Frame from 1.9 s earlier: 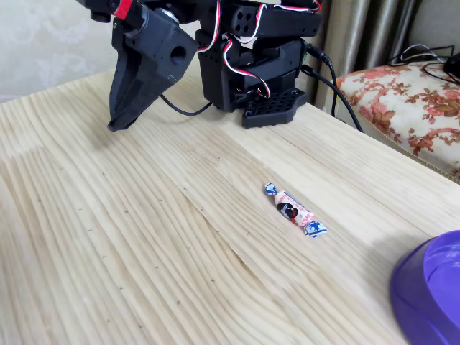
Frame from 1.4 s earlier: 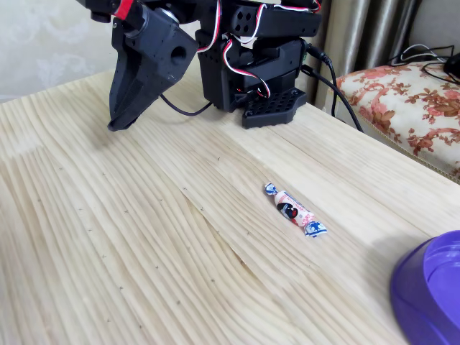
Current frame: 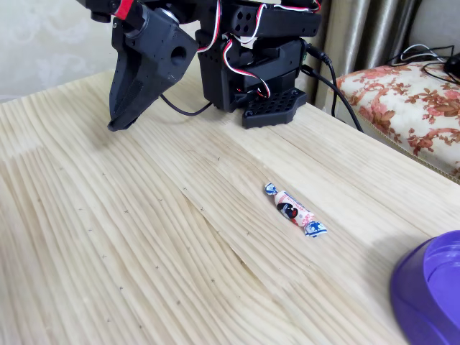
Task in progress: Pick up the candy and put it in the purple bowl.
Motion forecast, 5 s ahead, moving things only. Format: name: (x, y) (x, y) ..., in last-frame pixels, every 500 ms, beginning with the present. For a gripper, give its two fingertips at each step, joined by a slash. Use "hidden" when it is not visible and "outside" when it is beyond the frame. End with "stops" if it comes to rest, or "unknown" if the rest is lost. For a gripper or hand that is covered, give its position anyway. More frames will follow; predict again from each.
black robot gripper: (113, 121)/(111, 129) (115, 123)/(114, 131) (116, 125)/(116, 133) (119, 116)/(119, 124) (129, 103)/(131, 112) (173, 105)/(178, 115) (246, 133)/(251, 140) (318, 161)/(323, 165) (332, 170)/(337, 175) (336, 172)/(340, 177) (336, 175)/(341, 179)

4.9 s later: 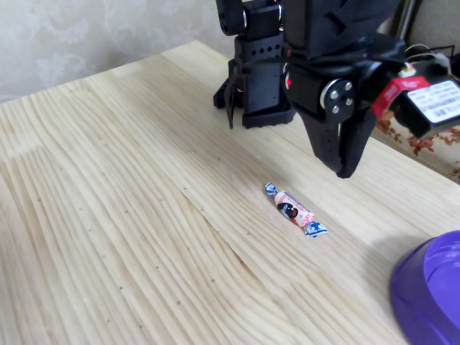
wrapped candy: (295, 210) (295, 210) (295, 210) (295, 210) (295, 210) (295, 210) (295, 210) (295, 210) (301, 210) (312, 205) (324, 179)
black robot gripper: (339, 173)/(344, 178) (324, 180)/(330, 184) (310, 186)/(315, 190) (295, 193)/(300, 197) (282, 201)/(305, 195) (270, 210)/(310, 194) (270, 213)/(311, 196) (279, 213)/(309, 200) (289, 214)/(311, 205) (298, 211)/(318, 205) (306, 186)/(332, 177)

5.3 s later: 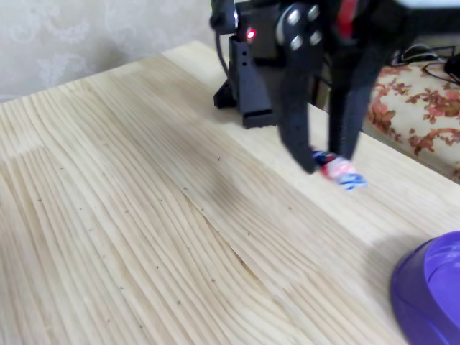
wrapped candy: (331, 164) hidden hidden hidden hidden hidden (454, 308) stops
black robot gripper: (310, 172)/(341, 160) outside outside outside outside outside outside (459, 208)/(459, 208) (340, 172)/(340, 175) (220, 136)/(219, 141) (101, 99)/(99, 108)

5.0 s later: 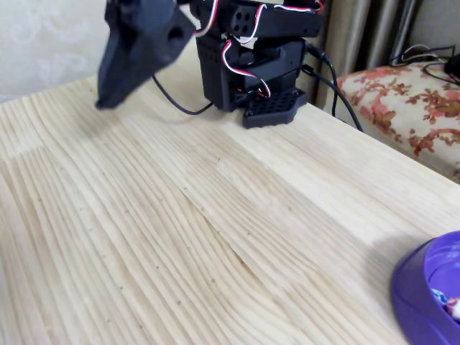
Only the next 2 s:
black robot gripper: (101, 99)/(99, 108) (107, 113)/(106, 121) (110, 118)/(109, 126) (112, 120)/(110, 128) (115, 123)/(113, 130)

